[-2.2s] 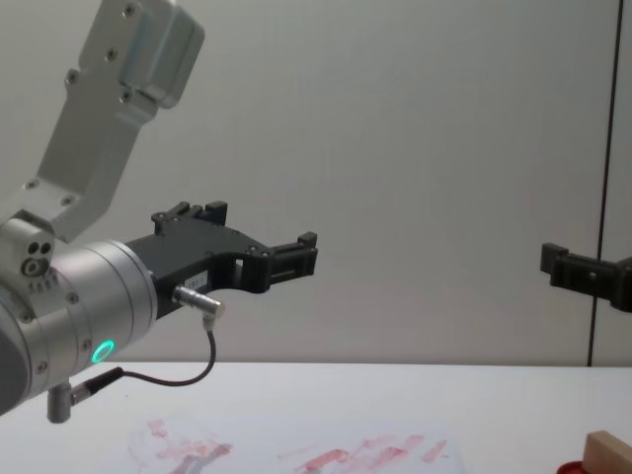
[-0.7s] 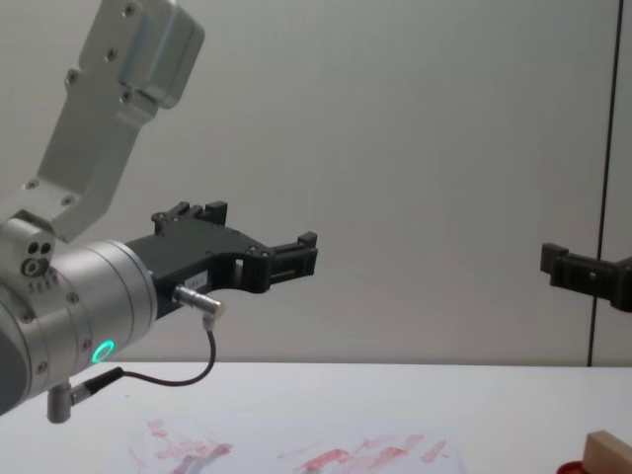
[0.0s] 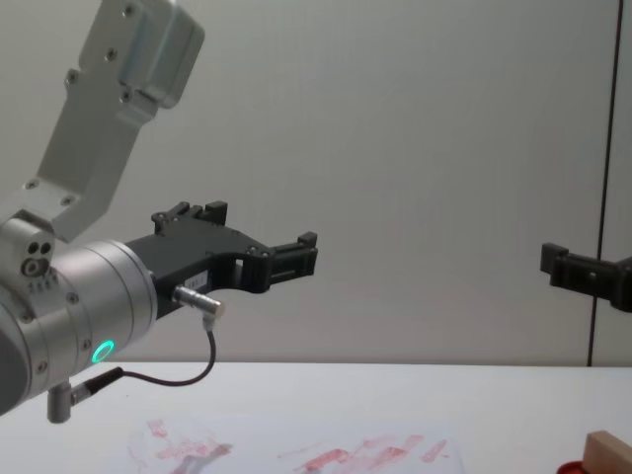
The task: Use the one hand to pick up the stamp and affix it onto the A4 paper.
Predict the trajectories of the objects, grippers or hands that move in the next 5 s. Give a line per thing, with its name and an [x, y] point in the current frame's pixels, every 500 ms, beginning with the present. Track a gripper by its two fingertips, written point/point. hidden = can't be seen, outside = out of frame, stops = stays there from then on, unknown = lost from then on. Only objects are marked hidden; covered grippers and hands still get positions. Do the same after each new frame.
wooden block stamp: [612, 461] [612, 461] [612, 461] [612, 461] [612, 461] [612, 461] [612, 461] [598, 448] [525, 382] [446, 339] [371, 419]
right gripper: [548, 257]/[630, 230] [553, 264]/[630, 237] [590, 319]/[630, 290] [609, 414]/[630, 379] [612, 461]/[630, 424] [610, 459]/[630, 431] [608, 458]/[630, 439] [592, 442]/[617, 432] [520, 374]/[544, 364] [441, 328]/[465, 319] [366, 411]/[388, 399]

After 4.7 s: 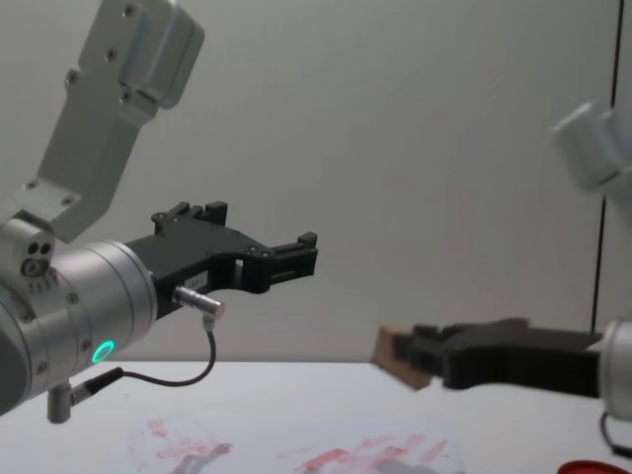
wooden block stamp: [404, 356] [350, 461] [335, 469] [352, 391] [400, 346] [493, 351] [542, 381] [569, 398] [584, 421] [596, 447] [604, 463]
white paper with red marks: [287, 450] [287, 450] [275, 454] [273, 450] stops
right gripper: [398, 345]/[421, 336] [345, 455]/[366, 440] [327, 472]/[352, 459] [343, 393]/[369, 380] [390, 346]/[417, 335] [483, 351]/[511, 341] [531, 379]/[562, 369] [557, 396]/[590, 386] [567, 419]/[605, 405] [574, 443]/[618, 425] [575, 461]/[628, 436]

